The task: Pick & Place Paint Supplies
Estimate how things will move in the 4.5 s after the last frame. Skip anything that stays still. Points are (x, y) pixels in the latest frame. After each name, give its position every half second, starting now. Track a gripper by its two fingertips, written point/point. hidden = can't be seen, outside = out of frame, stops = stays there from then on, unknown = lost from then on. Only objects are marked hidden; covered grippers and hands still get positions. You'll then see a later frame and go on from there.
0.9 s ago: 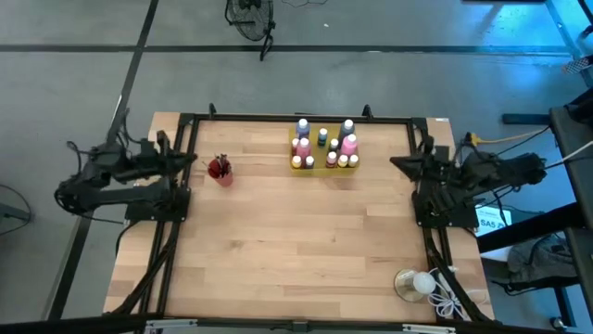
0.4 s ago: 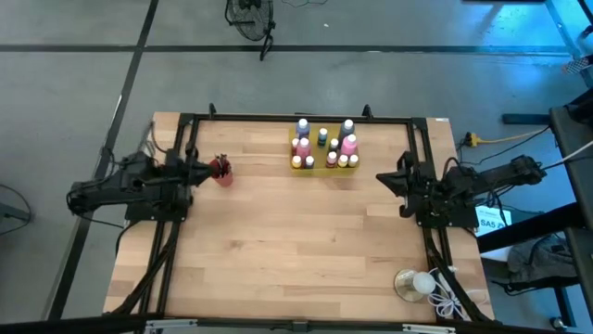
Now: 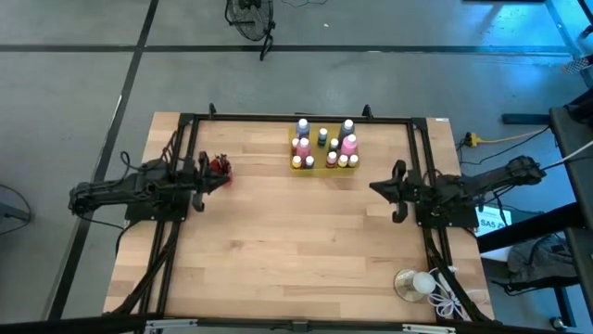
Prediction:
robot's right gripper: (370, 185)/(370, 185) (368, 189)/(368, 189) (370, 187)/(370, 187) (375, 188)/(375, 188) (377, 212)/(377, 212) (376, 212)/(376, 212) (376, 214)/(376, 213) (387, 231)/(386, 231) stops

